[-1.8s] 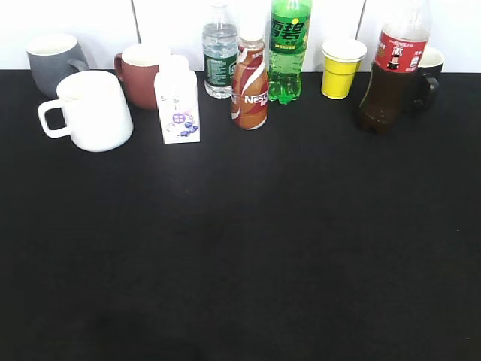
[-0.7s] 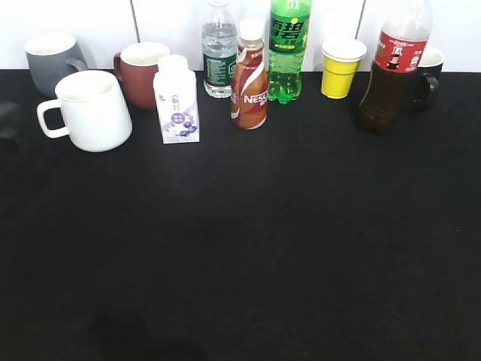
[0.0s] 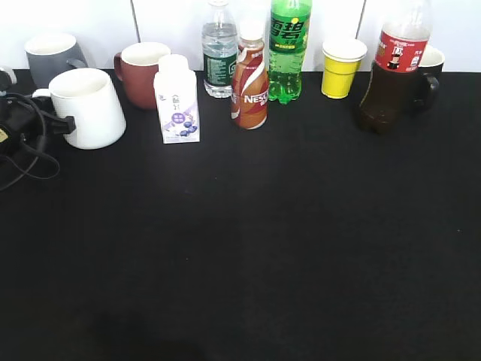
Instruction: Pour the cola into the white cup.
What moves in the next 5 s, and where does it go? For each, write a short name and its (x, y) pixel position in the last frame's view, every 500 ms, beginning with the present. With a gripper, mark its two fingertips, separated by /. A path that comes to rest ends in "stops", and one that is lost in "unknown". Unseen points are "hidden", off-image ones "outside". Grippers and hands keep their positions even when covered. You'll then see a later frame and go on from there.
white mug: (85, 108) (51, 99) (57, 115) (62, 130) (63, 132) (64, 130) (94, 155) (124, 181) (124, 186) (126, 197) (125, 179)
cola bottle with red label: (395, 64) (395, 64) (395, 64) (395, 64) (393, 59) (392, 52) (310, 63) (228, 79) (224, 96) (225, 98) (227, 83)
robot's left gripper: (52, 98)/(56, 98) (6, 78)/(10, 78) (30, 105)/(34, 106) (30, 105)/(34, 106) (30, 104)/(34, 105) (29, 101)/(33, 102) (84, 123)/(88, 125) (102, 135)/(105, 137) (107, 144)/(110, 147) (107, 150)/(110, 153) (107, 141)/(111, 143)
robot's right gripper: outside outside outside (437, 94)/outside (369, 61)/(413, 63) (365, 65)/(389, 66) (242, 58)/(267, 42) (231, 81)/(241, 49) (238, 78)/(240, 47) (241, 74)/(241, 44) (243, 70)/(245, 39)

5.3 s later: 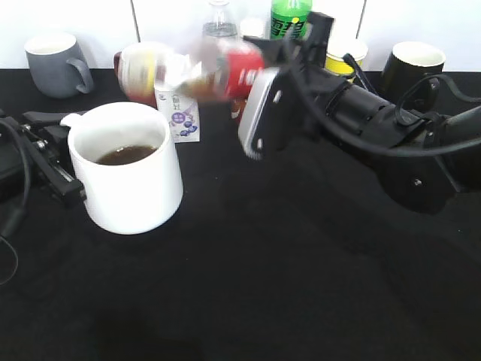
white mug: (124, 167) (71, 128) (97, 105) stops
cola bottle with red label: (228, 73) (280, 38) (338, 41) (360, 48) (382, 55) (390, 62) (387, 65) stops
robot's left gripper: (102, 119)/(106, 121) (28, 109)/(32, 109) (62, 94)/(66, 94) (32, 118)/(55, 119) (22, 124)/(49, 128) (24, 126)/(50, 128) (24, 130)/(51, 132) outside outside outside outside
robot's right gripper: (240, 69)/(250, 38) (241, 59)/(266, 49) (294, 65)/(321, 59) (303, 59)/(331, 55) (400, 50)/(427, 49) (357, 74)/(385, 72) (361, 86)/(402, 83) (457, 178)/outside outside outside outside

